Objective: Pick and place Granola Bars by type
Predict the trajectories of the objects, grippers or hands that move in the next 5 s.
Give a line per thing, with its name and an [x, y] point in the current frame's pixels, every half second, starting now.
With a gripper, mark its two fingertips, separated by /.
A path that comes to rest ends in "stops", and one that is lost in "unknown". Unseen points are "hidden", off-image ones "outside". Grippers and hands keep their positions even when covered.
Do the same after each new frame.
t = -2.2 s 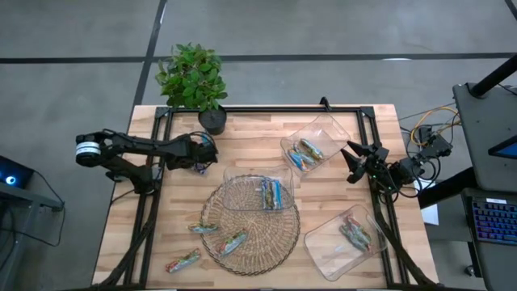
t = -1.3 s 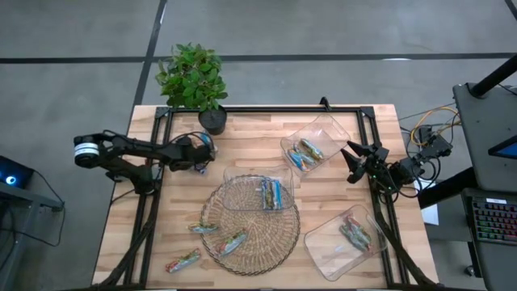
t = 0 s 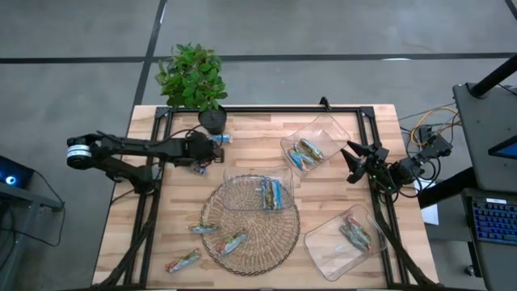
green and red granola bar: hidden hidden [239, 154] [264, 153] [281, 156] [283, 157] [282, 156] stops
robot's left gripper: [210, 151]/[210, 151] [218, 153]/[218, 153] [237, 155]/[237, 155] [265, 155]/[265, 155] [282, 158]/[282, 158] [282, 157]/[282, 157] [282, 157]/[282, 157] [283, 158]/[283, 158] [283, 159]/[283, 159] [279, 154]/[279, 154] [279, 159]/[279, 159]
robot's right gripper: [341, 149]/[347, 142] [341, 149]/[347, 142] [341, 149]/[347, 142] [341, 149]/[347, 142] [341, 149]/[347, 142] [341, 149]/[347, 142] [344, 154]/[346, 145] [338, 151]/[343, 136] [303, 153]/[311, 136] [281, 163]/[287, 145] [278, 161]/[283, 147]

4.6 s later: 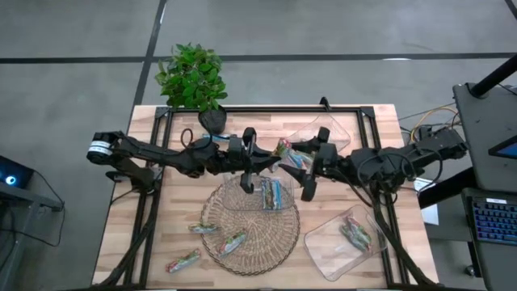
green and red granola bar: [279, 154] [279, 159] [280, 160] [287, 165] [296, 171] hidden [348, 242] [348, 240] [346, 238] stops
robot's left gripper: [279, 155]/[279, 155] [280, 159]/[280, 159] [280, 158]/[280, 160] [277, 152]/[276, 160] [278, 153]/[277, 163] [278, 154]/[277, 163] stops
robot's right gripper: [279, 163]/[285, 146] [279, 160]/[283, 148] [281, 154]/[281, 154] [284, 154]/[284, 153] [305, 181]/[305, 181] [339, 226]/[339, 226] [341, 235]/[341, 235] [340, 235]/[340, 235] [340, 234]/[340, 234] [336, 233]/[337, 230] [317, 221]/[320, 213]

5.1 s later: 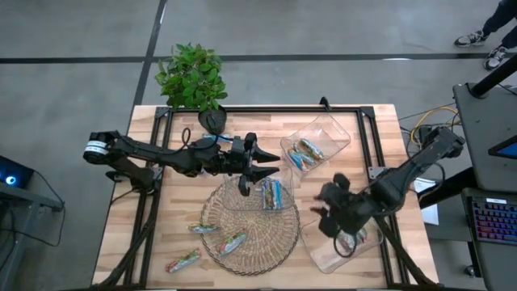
robot's left gripper: [279, 158]/[278, 167] [278, 157]/[277, 166] [275, 156]/[274, 165] [262, 171]/[262, 180] [238, 188]/[238, 197] [225, 210]/[226, 219] [223, 225]/[226, 233] [223, 232]/[229, 243] [222, 237]/[229, 247] [223, 242]/[230, 252] [225, 246]/[226, 247]
robot's right gripper: [311, 210]/[314, 201] [287, 182]/[291, 171] [277, 175]/[280, 164] stops

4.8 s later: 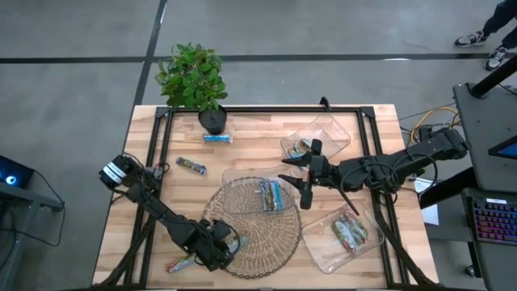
green and red granola bar: [233, 246] [232, 243] [231, 241] [236, 217] [245, 184] [259, 174] [264, 170] [265, 168] [267, 167] [269, 167] [271, 166]
robot's left gripper: [224, 245]/[227, 250] [224, 240]/[224, 240] [224, 240]/[225, 240] [227, 216]/[227, 216] [236, 185]/[236, 185] [254, 173]/[254, 173] [261, 168]/[261, 168] [264, 166]/[264, 166] [264, 166]/[264, 167] [264, 166]/[264, 167] [262, 162]/[266, 171]
robot's right gripper: [278, 174]/[282, 162] [278, 174]/[282, 162] [278, 174]/[282, 161] [280, 172]/[283, 159] [281, 167]/[285, 149] [282, 161]/[287, 144] [282, 161]/[287, 143] [272, 165]/[277, 148] [265, 164]/[269, 151] [267, 159]/[267, 158] [269, 157]/[270, 157]

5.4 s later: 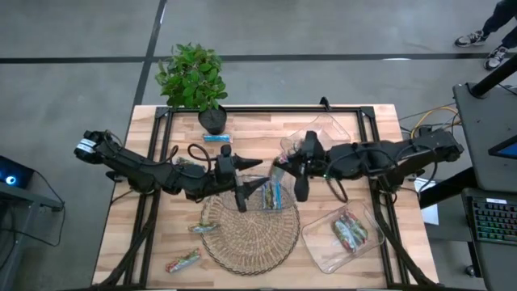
green and red granola bar: [277, 171] [313, 201] [347, 238] [336, 238] stops
robot's left gripper: [261, 161]/[267, 176] [260, 160]/[266, 176] [258, 160]/[263, 175] [258, 161]/[263, 177] [258, 162]/[262, 177] [258, 162]/[262, 177] [258, 162]/[263, 177] [258, 162]/[263, 177] [256, 167]/[260, 184] [234, 184]/[237, 198] [214, 213]/[216, 227]
robot's right gripper: [274, 162]/[274, 161] [305, 191]/[305, 191] [335, 227]/[335, 226] [328, 234]/[329, 233] [330, 236]/[330, 235] [331, 235]/[331, 234] [330, 237]/[333, 233] [324, 238]/[331, 229] [315, 236]/[322, 226] [297, 225]/[302, 212] [293, 218]/[298, 203]

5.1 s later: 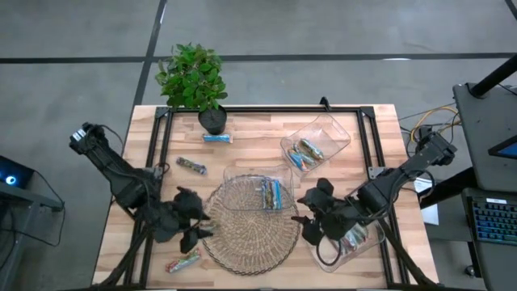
green and red granola bar: [183, 261] [183, 261] [183, 261] [183, 261] [183, 260] [181, 257] hidden [186, 242] [204, 229] [234, 211] [260, 194]
robot's left gripper: [210, 219]/[213, 233] [192, 250]/[196, 261] [190, 253]/[194, 264] [183, 254]/[188, 266] [181, 253]/[186, 265] [182, 254]/[183, 257] [181, 248]/[182, 248] [186, 242]/[186, 242] [210, 221]/[210, 221] [239, 204]/[239, 204] [261, 187]/[261, 187]
robot's right gripper: [292, 217]/[297, 202] [284, 213]/[289, 197] [284, 212]/[288, 196] [284, 212]/[289, 196] [284, 212]/[289, 196] [284, 211]/[288, 196] [284, 211]/[288, 196] [283, 210]/[287, 195] [279, 206]/[283, 192] [272, 197]/[277, 182] [267, 192]/[272, 175]

